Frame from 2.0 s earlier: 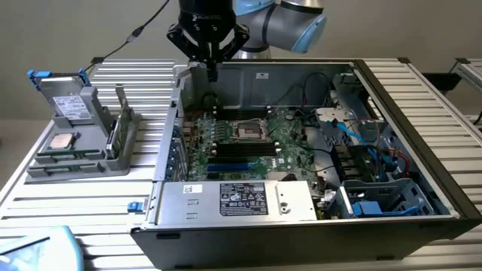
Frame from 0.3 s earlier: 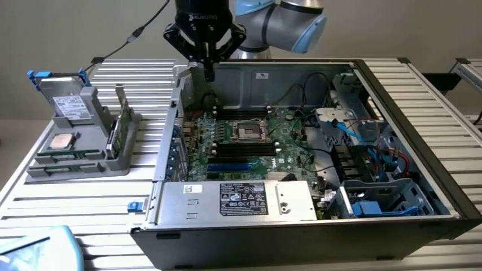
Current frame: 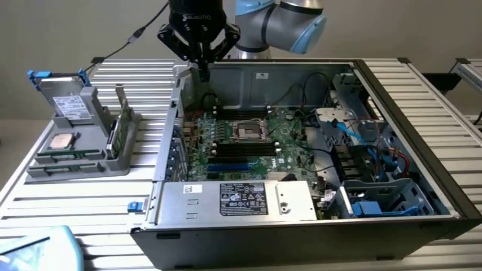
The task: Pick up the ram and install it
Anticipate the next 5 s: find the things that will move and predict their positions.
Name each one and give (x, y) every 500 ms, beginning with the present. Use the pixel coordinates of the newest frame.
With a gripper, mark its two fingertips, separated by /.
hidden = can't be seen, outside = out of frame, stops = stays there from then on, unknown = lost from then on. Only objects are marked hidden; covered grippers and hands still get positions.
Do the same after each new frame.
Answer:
gripper: (203, 78)/(202, 78) (190, 78)/(190, 78) (177, 79)/(177, 79) (164, 81)/(164, 81) (150, 83)/(150, 83) (137, 86)/(136, 86) (122, 88)/(122, 88) (108, 90)/(108, 90) (94, 92)/(94, 92) (83, 97)/(83, 97) (76, 100)/(76, 100)

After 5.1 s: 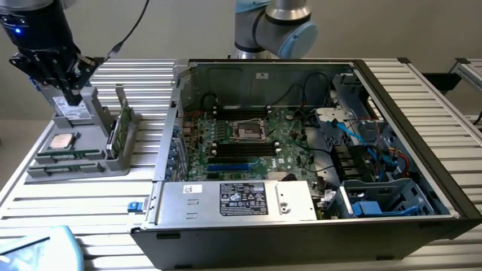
gripper: (75, 100)/(75, 100) (74, 101)/(73, 101) (72, 103)/(72, 103) (69, 104)/(69, 104) (66, 105)/(66, 105) (61, 106)/(61, 106) (56, 108)/(56, 108) (49, 109)/(49, 109) (46, 110)/(46, 110) stops

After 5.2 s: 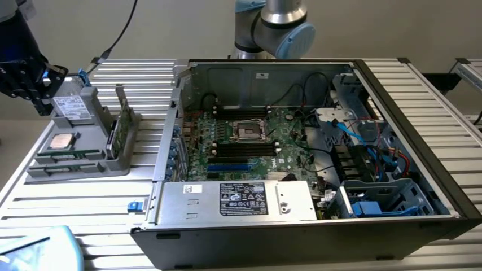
gripper: (46, 110)/(45, 110) (46, 110)/(46, 110) (45, 110)/(45, 110) (44, 111)/(44, 111) (44, 112)/(44, 112) (45, 113)/(45, 113) (47, 113)/(47, 113) (48, 114)/(48, 114) (49, 115)/(49, 115) stops

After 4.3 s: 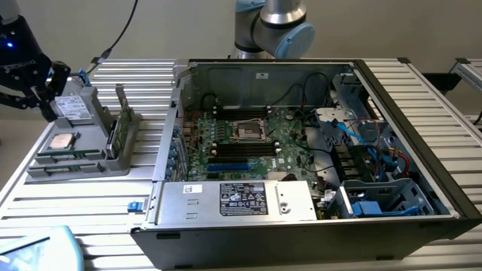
gripper: (50, 116)/(50, 116) (51, 118)/(51, 118) (52, 119)/(52, 119) (53, 121)/(53, 121) (54, 122)/(54, 122) (55, 123)/(55, 123) (56, 124)/(56, 124) (57, 125)/(57, 125) stops

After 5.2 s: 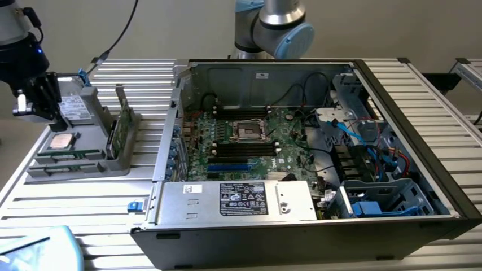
gripper: (59, 127)/(59, 128) (58, 127)/(58, 127) (54, 127)/(54, 127) (53, 128)/(53, 129) (52, 130)/(52, 130) (52, 130)/(52, 130) (53, 128)/(51, 133) (55, 128)/(50, 137) (57, 132)/(52, 141) (58, 136)/(54, 145) (60, 140)/(55, 149)

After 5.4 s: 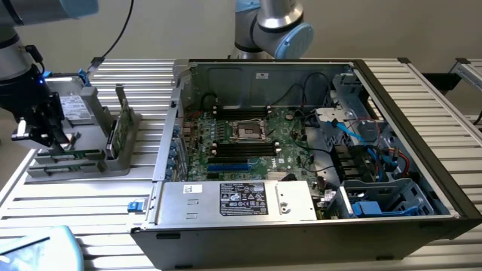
gripper: (61, 142)/(57, 152) (61, 145)/(57, 154) (59, 148)/(55, 158) (60, 151)/(56, 161) (62, 154)/(58, 164) (64, 157)/(60, 166) (66, 160)/(62, 169) (67, 161)/(63, 170) (69, 161)/(65, 171) stops

